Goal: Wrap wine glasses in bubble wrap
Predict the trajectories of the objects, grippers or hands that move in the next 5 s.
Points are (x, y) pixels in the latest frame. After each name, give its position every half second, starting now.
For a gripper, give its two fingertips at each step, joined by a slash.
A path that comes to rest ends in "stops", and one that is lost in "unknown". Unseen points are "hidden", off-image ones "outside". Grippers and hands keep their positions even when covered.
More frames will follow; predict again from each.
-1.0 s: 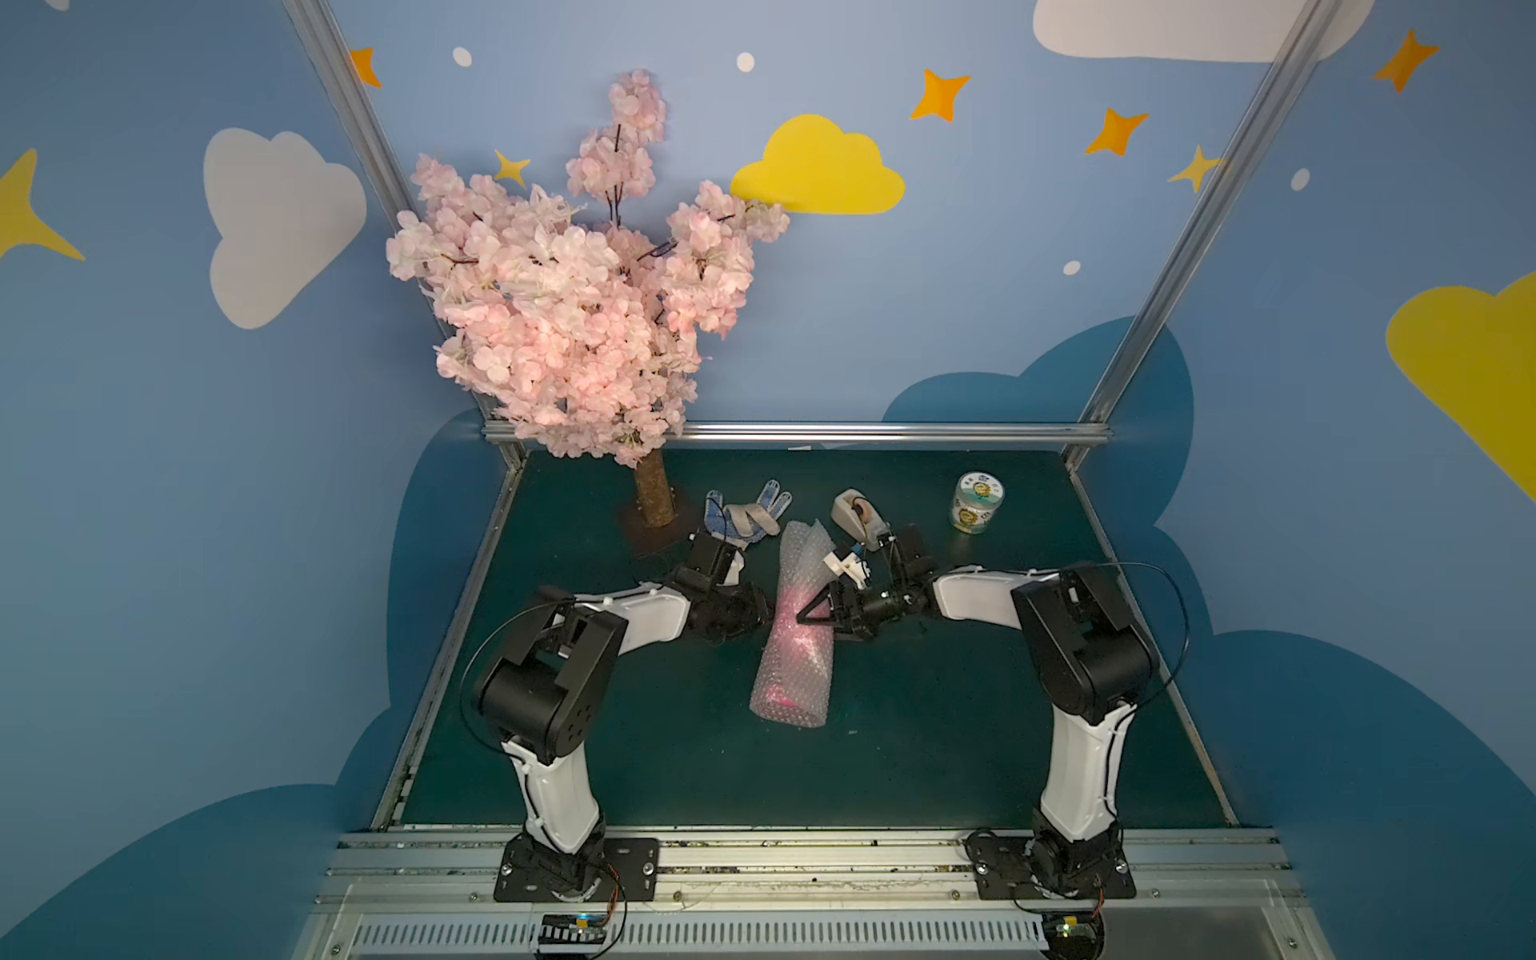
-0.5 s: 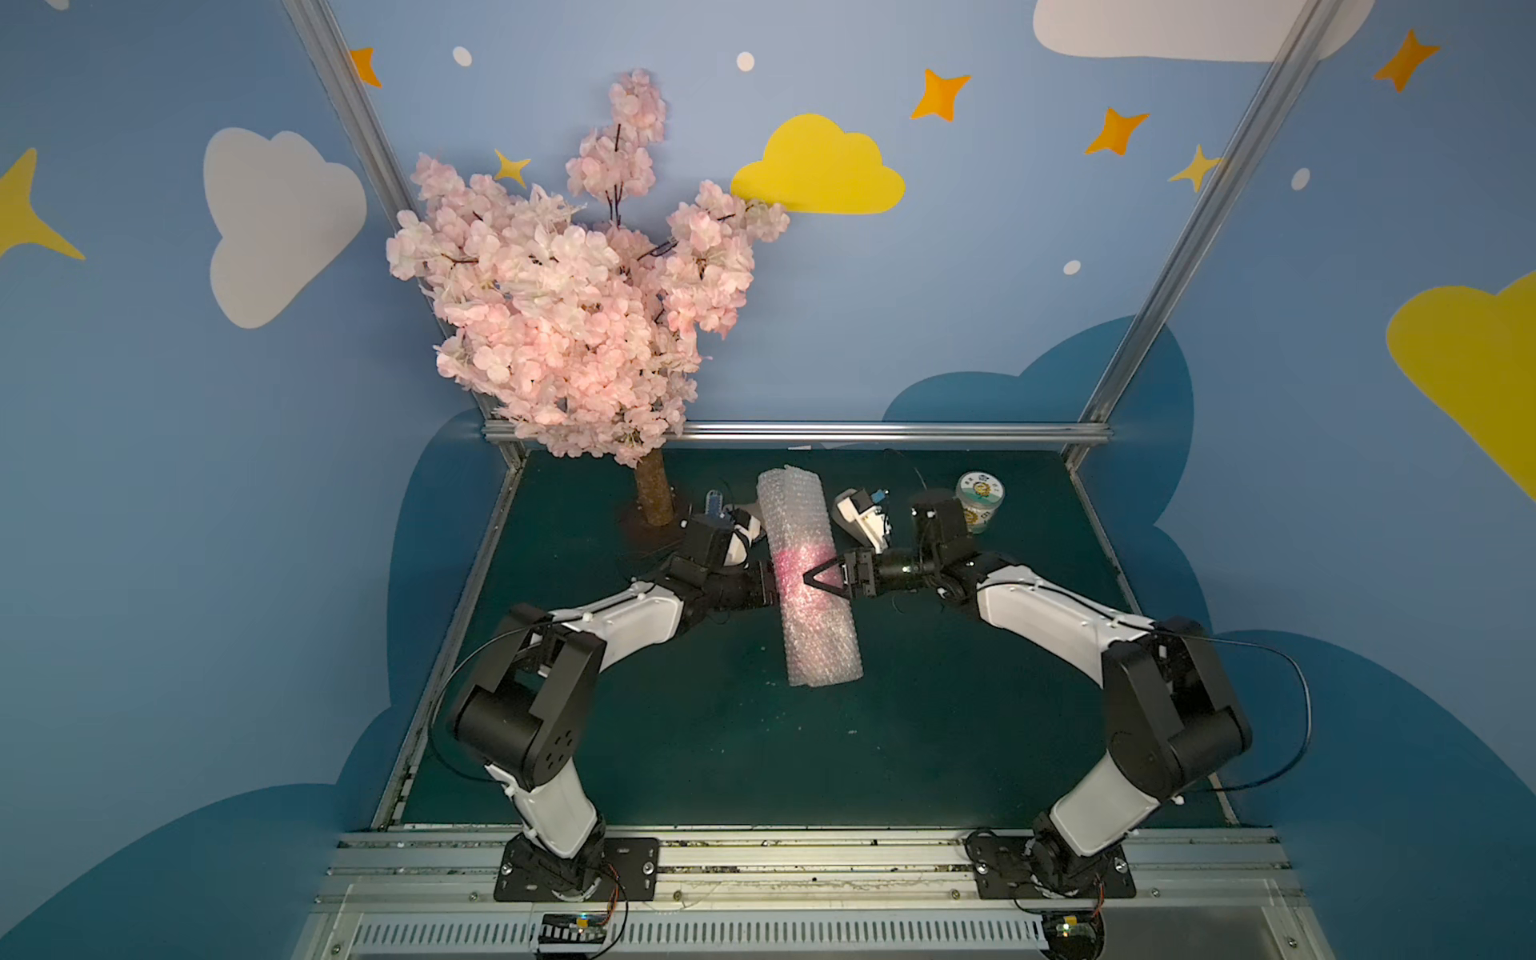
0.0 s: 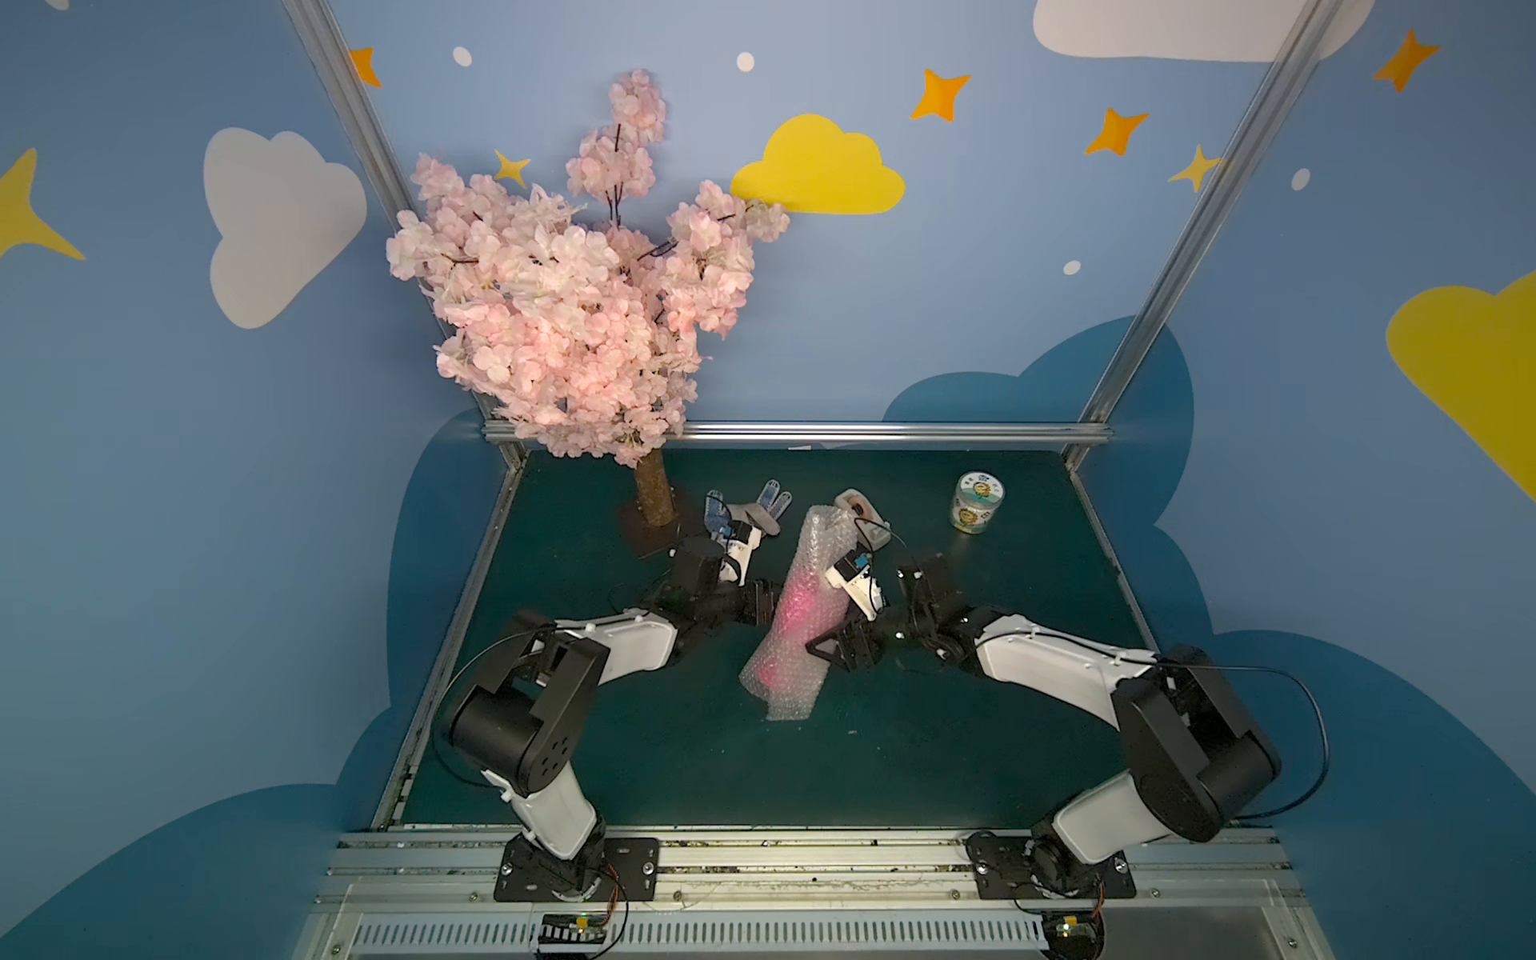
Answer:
pink glass in bubble wrap: (799, 614) (802, 589) (809, 586) (811, 586) (811, 586) (818, 603) stops
robot's left gripper: (766, 583)/(789, 588) (769, 557)/(792, 566) (760, 552)/(785, 562) (725, 540)/(753, 544) (734, 568)/(763, 559) (777, 589)/(808, 584) (779, 586)/(813, 588) (789, 571)/(812, 573) (785, 573)/(810, 575) (757, 560)/(790, 560) (783, 581)/(809, 584)
robot's right gripper: (808, 647)/(829, 623) (801, 618)/(825, 580) (816, 637)/(843, 600) (841, 623)/(870, 586) (855, 571)/(885, 567) (820, 584)/(845, 582) (817, 599)/(844, 595) (856, 570)/(887, 566) (816, 578)/(846, 576) stops

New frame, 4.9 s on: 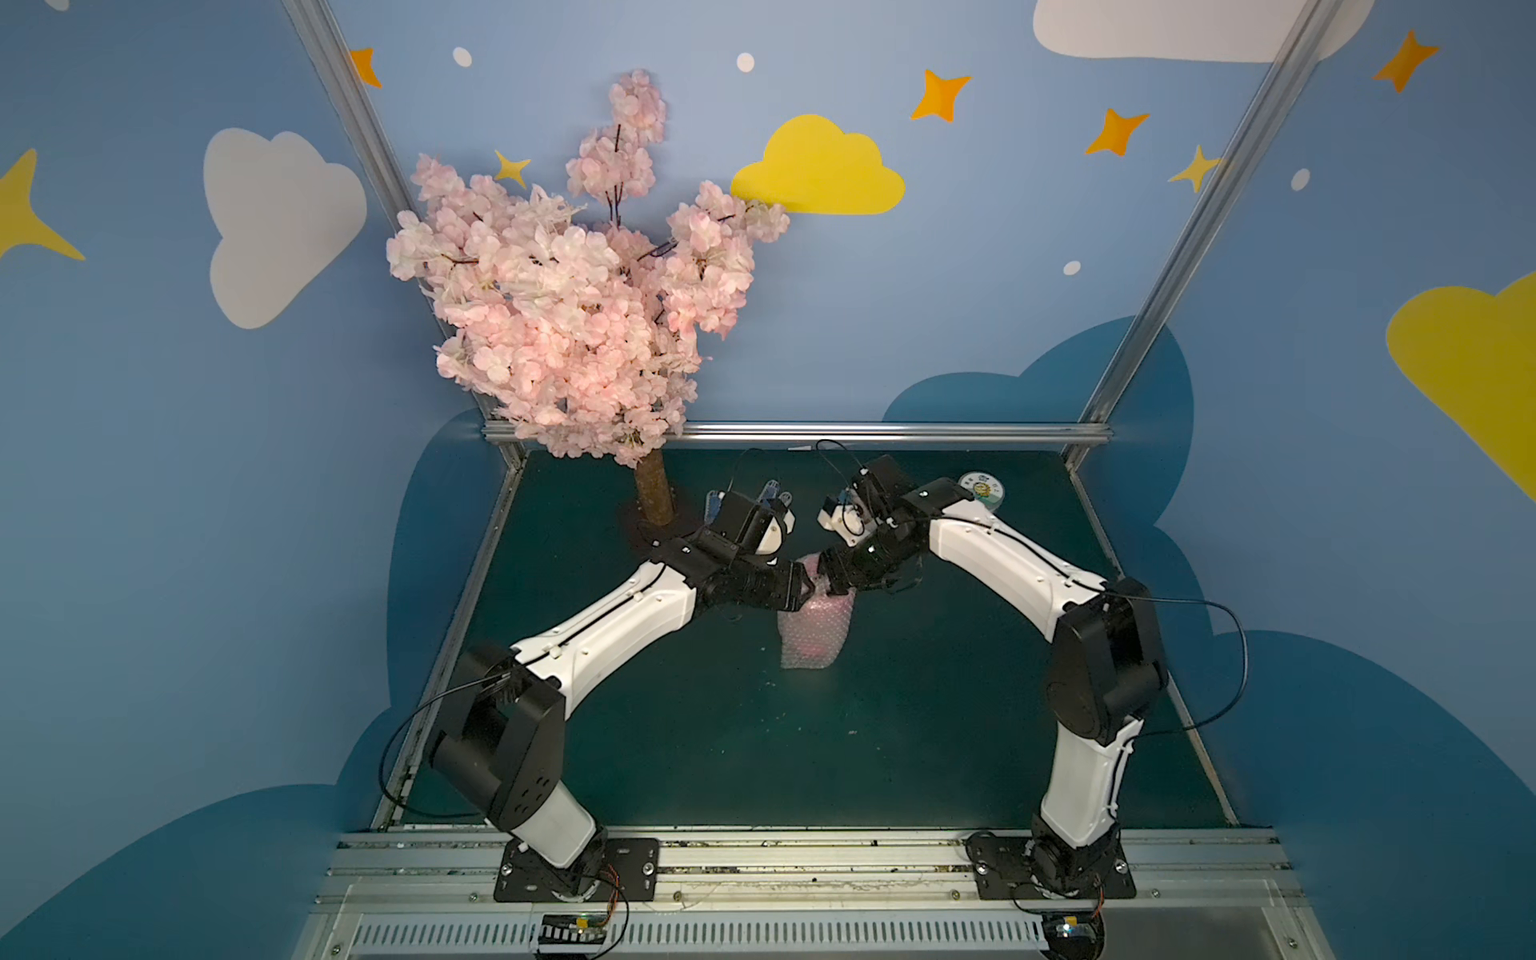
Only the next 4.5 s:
robot's left gripper: (781, 585)/(810, 588) (787, 574)/(808, 576) (784, 577)/(803, 579) (773, 576)/(801, 578) (717, 542)/(747, 537) (768, 564)/(803, 563) (782, 590)/(810, 595) (765, 565)/(807, 571) (587, 600)/(644, 594) (594, 593)/(649, 594)
robot's right gripper: (815, 592)/(843, 589) (842, 547)/(871, 545) (819, 577)/(847, 573) (825, 590)/(857, 580) (834, 551)/(869, 543) (820, 589)/(853, 583) (817, 576)/(850, 572) (851, 548)/(885, 544) (966, 614)/(1019, 613) (977, 599)/(1025, 603)

